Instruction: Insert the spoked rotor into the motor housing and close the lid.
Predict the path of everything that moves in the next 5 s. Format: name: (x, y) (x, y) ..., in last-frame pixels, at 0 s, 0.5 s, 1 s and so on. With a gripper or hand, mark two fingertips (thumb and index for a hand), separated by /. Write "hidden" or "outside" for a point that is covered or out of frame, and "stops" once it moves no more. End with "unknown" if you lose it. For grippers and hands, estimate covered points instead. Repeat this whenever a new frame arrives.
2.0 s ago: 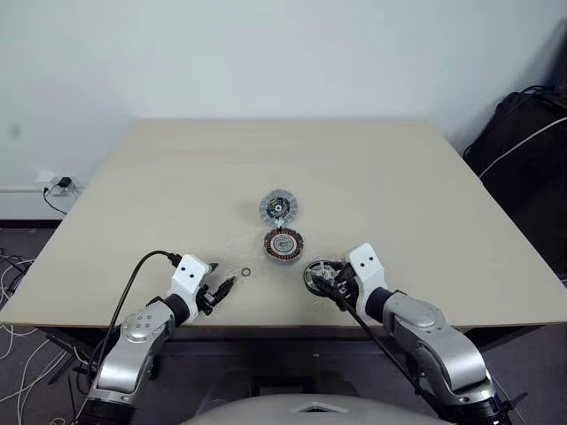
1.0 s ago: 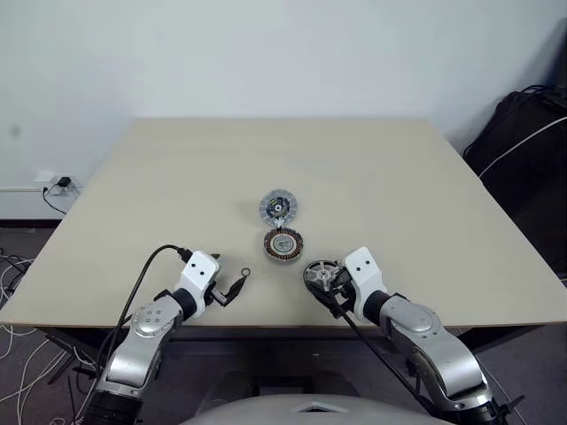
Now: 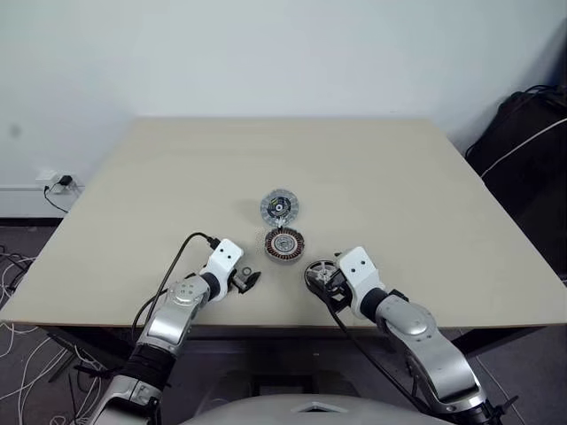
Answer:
small metal ring: (246, 272) (246, 272) (278, 232) (291, 233) (286, 241) (284, 242) (283, 242) hidden hidden hidden hidden
left gripper: (237, 253)/(260, 272) (245, 267)/(252, 271) (275, 228)/(281, 232) (290, 229)/(297, 233) (285, 232)/(295, 238) (275, 234)/(290, 242) (251, 253)/(262, 258) (249, 273)/(258, 275) (254, 268)/(263, 270) stops
right gripper: (307, 275)/(336, 254) (305, 276)/(336, 254) (304, 272)/(333, 251) (302, 272)/(332, 251) (302, 271)/(332, 250) (300, 266)/(324, 249) (297, 256)/(306, 249) (276, 236)/(283, 232) (270, 239)/(277, 235) stops

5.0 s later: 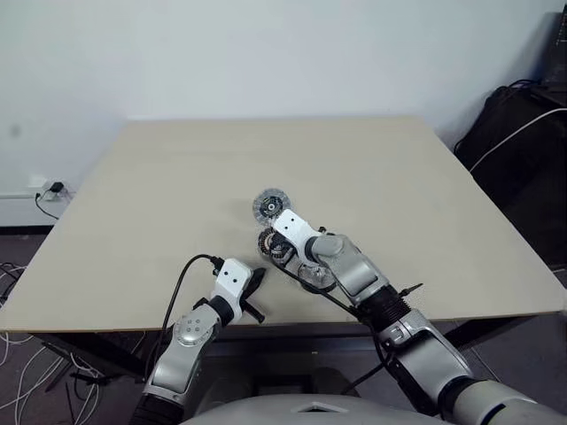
left gripper: (258, 267)/(266, 268) (258, 268)/(266, 269) (258, 269)/(266, 270) (259, 271)/(267, 272) (259, 272)/(267, 273) (260, 273)/(268, 273) (260, 273)/(268, 274) (260, 273)/(268, 274) (260, 275)/(267, 276) (264, 275)/(271, 276) (264, 277)/(272, 279)
right gripper: (271, 241)/(277, 236) (263, 239)/(270, 234) (263, 238)/(270, 233) (286, 230)/(292, 224) (284, 237)/(291, 230) (273, 239)/(279, 234) (270, 241)/(277, 236) (271, 239)/(277, 235) (315, 236)/(324, 231) (327, 263)/(330, 270) (335, 267)/(339, 275)

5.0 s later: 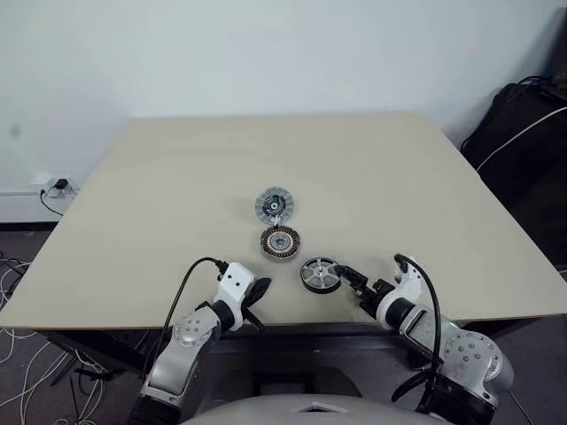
spoked rotor: (321, 276) (318, 274) (316, 273) (311, 258) (299, 232) (274, 220) (273, 229) (277, 232) (276, 236) (276, 239) (276, 241)
right gripper: (335, 267)/(339, 275) (329, 266)/(335, 277) (323, 266)/(329, 276) (318, 257)/(323, 265) (307, 231)/(311, 241) (283, 220)/(286, 230) (280, 225)/(285, 236) (284, 228)/(289, 239) (282, 229)/(286, 240) (277, 225)/(286, 244) (284, 230)/(289, 239)

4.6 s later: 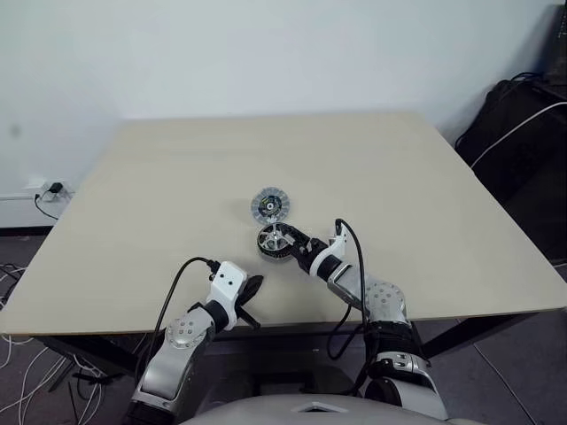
spoked rotor: (276, 240) (277, 241) (277, 242) (277, 242) (277, 242) (278, 242) (280, 242) (281, 242) (287, 248) (291, 257) (296, 265)
motor housing with copper coils: (276, 243) (277, 244) (277, 244) (277, 244) (277, 244) (278, 244) (280, 244) (281, 244) (287, 251) (291, 259) (296, 267)
round gray motor lid: (270, 205) (271, 206) (271, 206) (271, 206) (271, 206) (272, 206) (275, 206) (276, 206) (300, 216) (316, 227) (331, 239)
right gripper: (277, 225)/(286, 244) (285, 232)/(290, 238) (285, 242)/(289, 236) (285, 246)/(287, 236) (284, 250)/(286, 236) (281, 256)/(283, 233) (278, 259)/(283, 228) (277, 259)/(284, 228) (280, 264)/(293, 235) (282, 270)/(299, 243) (283, 276)/(306, 252)

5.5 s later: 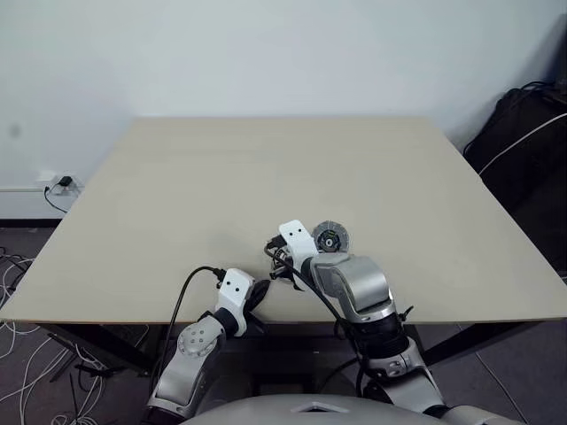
spoked rotor: (291, 263) (288, 260) (283, 257) (276, 251) (276, 251) (276, 251) (278, 251) (278, 251) (282, 250) (297, 254) (299, 264)
motor housing with copper coils: (291, 266) (288, 263) (283, 260) (276, 254) (276, 254) (276, 254) (278, 253) (278, 253) (282, 252) (297, 257) (299, 267)
round gray motor lid: (330, 241) (322, 237) (308, 230) (286, 217) (282, 214) (282, 214) (283, 213) (284, 213) (292, 214) (327, 228) (340, 249)
right gripper: (273, 274)/(303, 252) (275, 263)/(300, 248) (269, 265)/(287, 254) (260, 271)/(268, 265) (259, 272)/(267, 266) (273, 265)/(283, 243) (275, 267)/(283, 236) (276, 267)/(283, 236) (278, 267)/(286, 235) (287, 268)/(306, 243) (285, 275)/(309, 251)
human hand: outside outside (396, 294)/(400, 276) (297, 227)/(301, 208) (384, 279)/(390, 263) outside outside outside outside outside outside

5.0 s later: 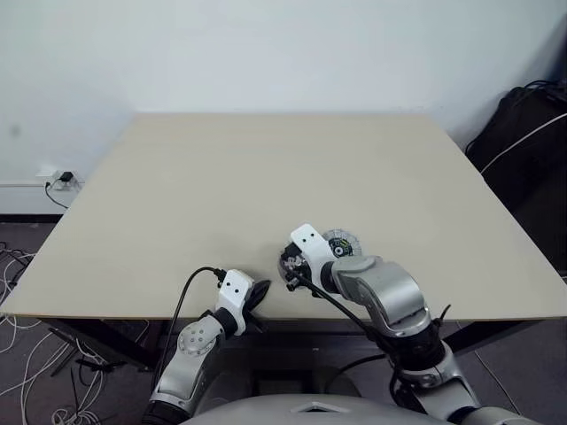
round gray motor lid: (340, 249) (332, 240) (328, 242) (329, 243) (329, 243) (320, 242) (293, 247) (290, 253) stops
right gripper: (285, 275)/(309, 251) (274, 265)/(307, 242) (292, 234)/(344, 218) (336, 223)/(390, 209) (345, 267)/(368, 248) (323, 258)/(330, 238) (299, 254)/(307, 239) (290, 251)/(296, 241) (291, 250)/(302, 234) (283, 264)/(299, 234) (278, 266)/(295, 237)

